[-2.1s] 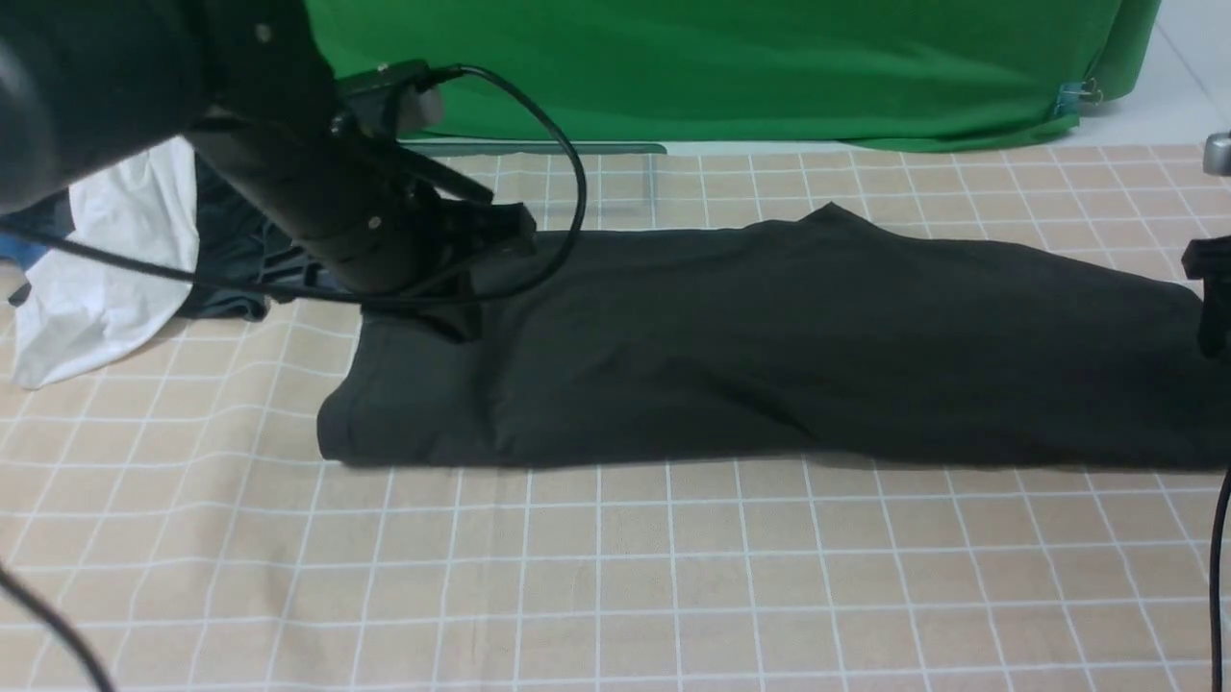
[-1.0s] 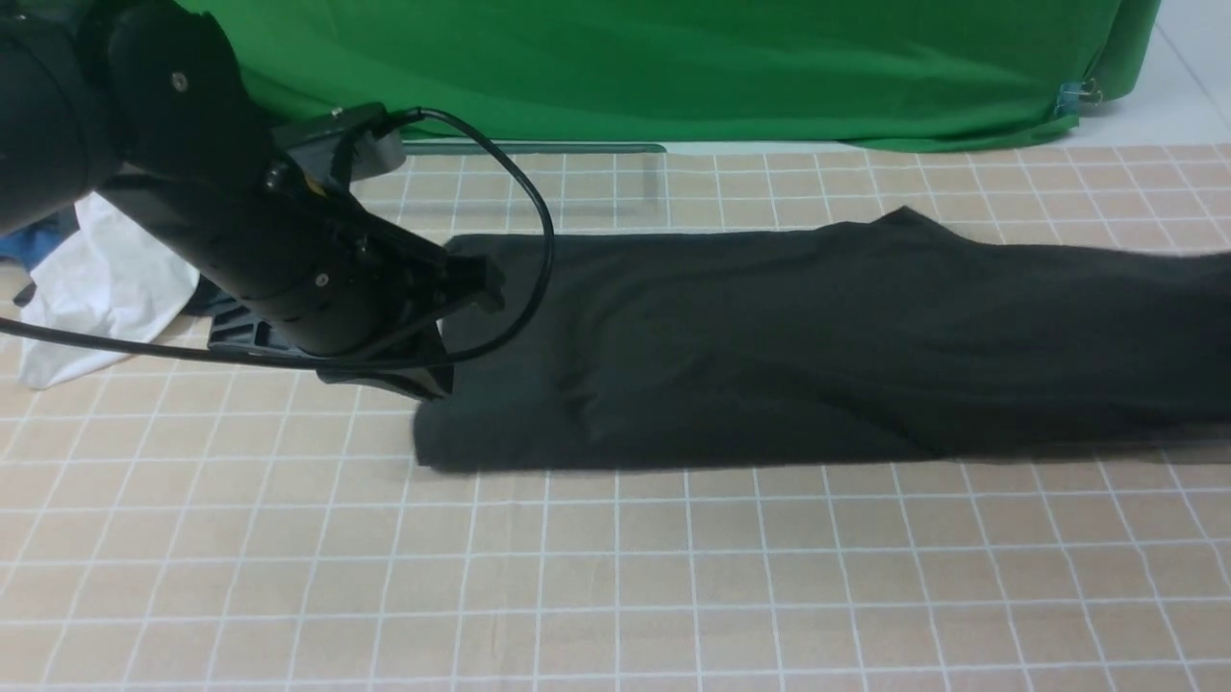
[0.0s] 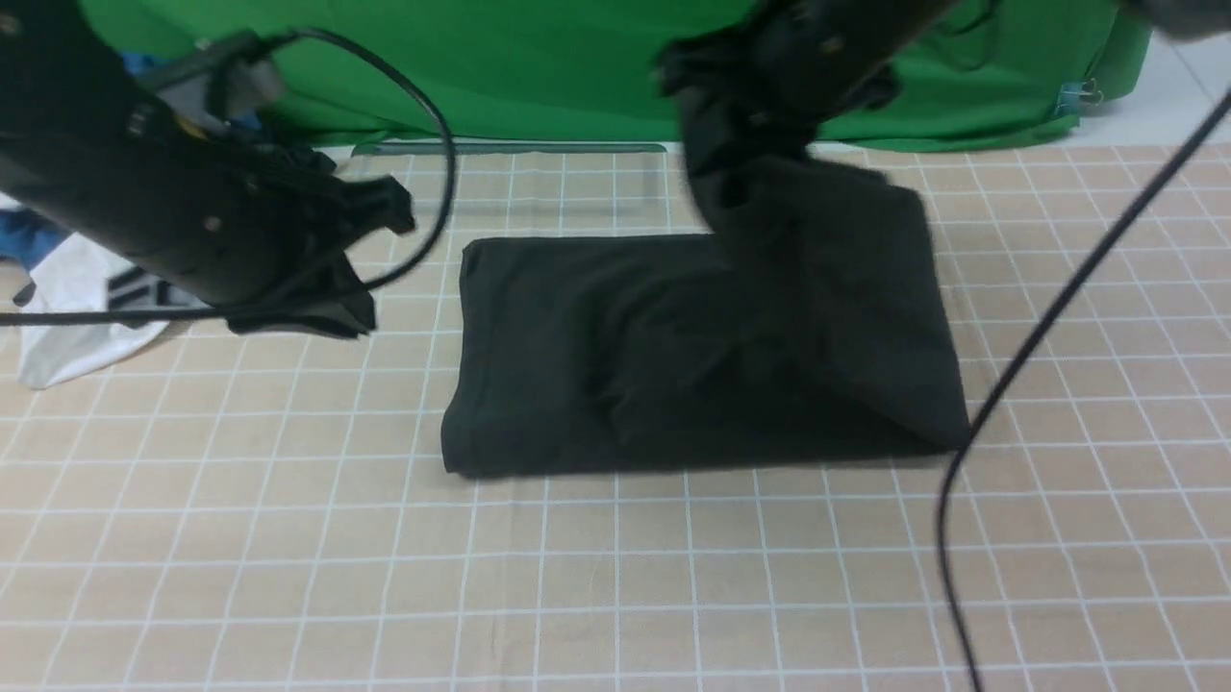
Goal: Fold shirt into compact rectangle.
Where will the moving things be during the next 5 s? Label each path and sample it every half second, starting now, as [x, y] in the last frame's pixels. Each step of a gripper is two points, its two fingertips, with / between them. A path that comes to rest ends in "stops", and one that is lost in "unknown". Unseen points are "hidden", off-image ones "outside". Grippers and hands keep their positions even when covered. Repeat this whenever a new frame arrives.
dark gray shirt: [716, 336] [697, 342] [679, 348] stops
robot's left gripper: [356, 316]/[358, 316] [293, 277]/[295, 276] [295, 277]/[297, 276] [391, 279]/[394, 278] [431, 330]/[483, 314] [476, 337]/[486, 335] [472, 268]/[476, 268] [470, 223]/[485, 221] [458, 239]/[490, 235] [484, 301]/[521, 305] [501, 298]/[503, 298]
robot's right gripper: [683, 152]/[700, 154] [489, 253]/[513, 258] [517, 231]/[572, 231] [818, 214]/[822, 213] [820, 313]/[824, 311] [808, 300]/[812, 299] [808, 300]/[812, 299] [806, 299]/[810, 297] [796, 294]/[800, 293] [784, 292]/[788, 291] [783, 292]/[787, 291]

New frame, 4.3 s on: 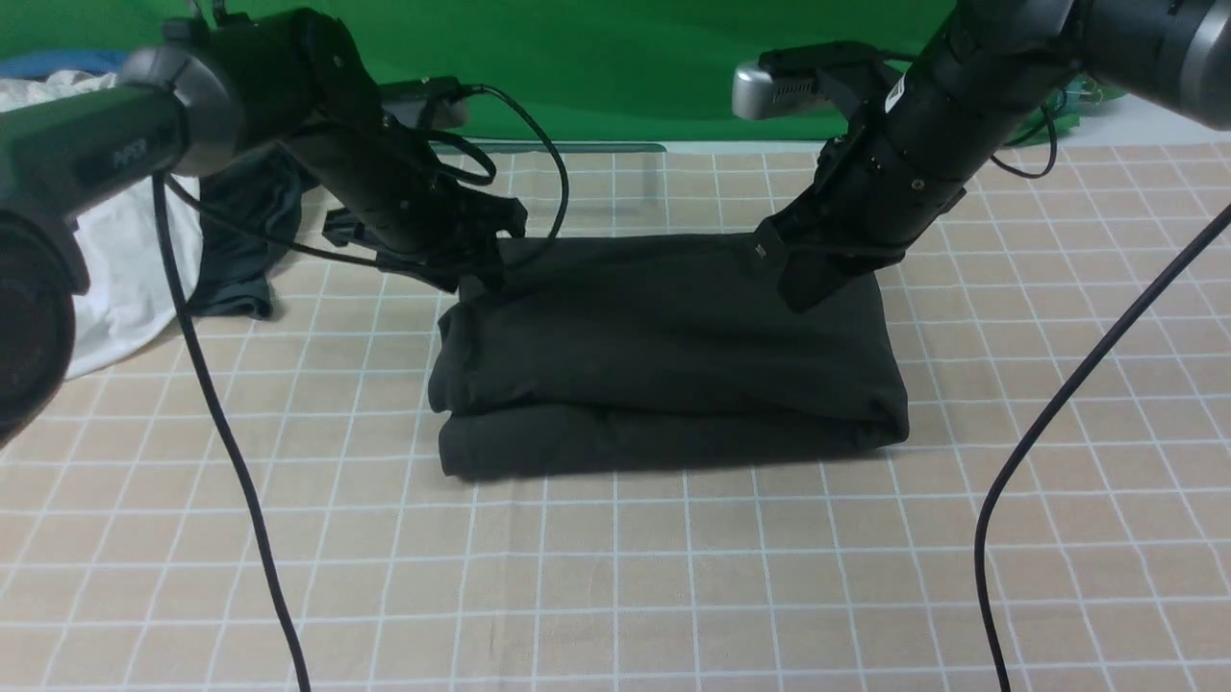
robot's left gripper: [460, 277]/[498, 277] [500, 301]/[521, 305] [463, 252]/[464, 253] [603, 364]/[604, 364] [571, 416]/[572, 416] [558, 402]/[559, 402] [533, 364]/[535, 363] [212, 82]/[215, 81] [147, 482]/[149, 482] [143, 438]/[145, 438] [143, 438]/[145, 438]
robot's right gripper: [790, 292]/[794, 291] [783, 292]/[788, 291] [800, 289]/[805, 288] [823, 366]/[827, 365] [902, 457]/[906, 456] [828, 374]/[832, 373] [934, 337]/[938, 336] outside outside outside outside

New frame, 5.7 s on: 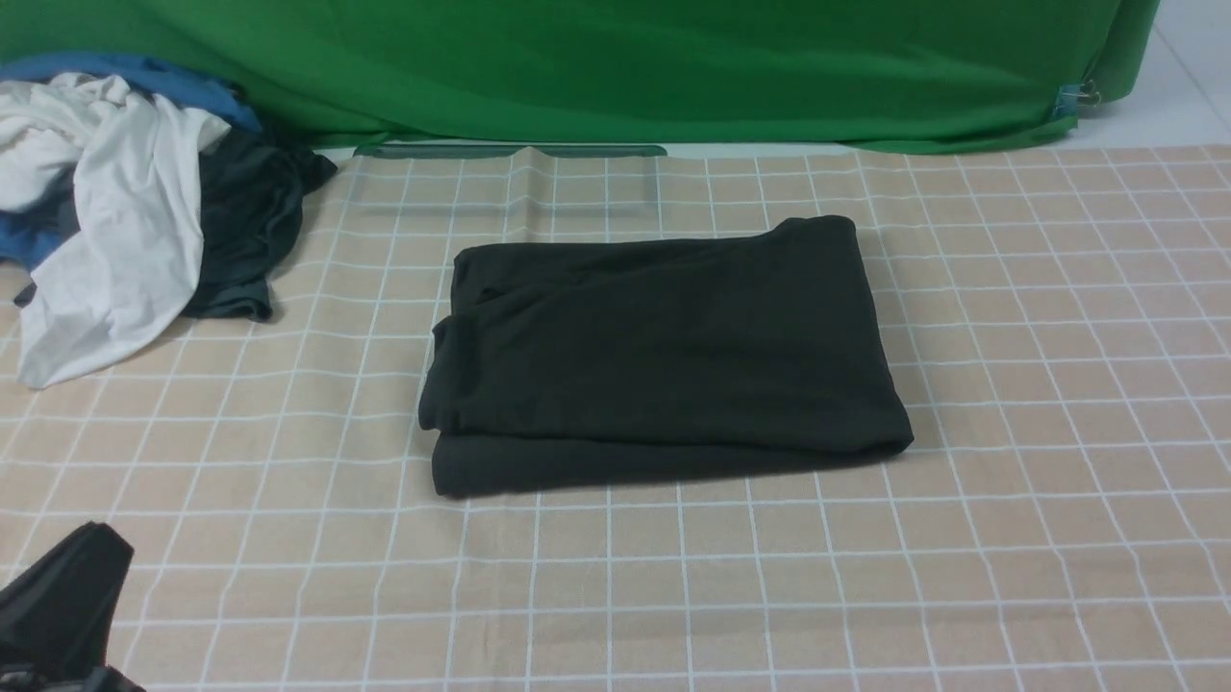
robot's left gripper: [105, 541]/[107, 540] [87, 596]/[89, 596] stops

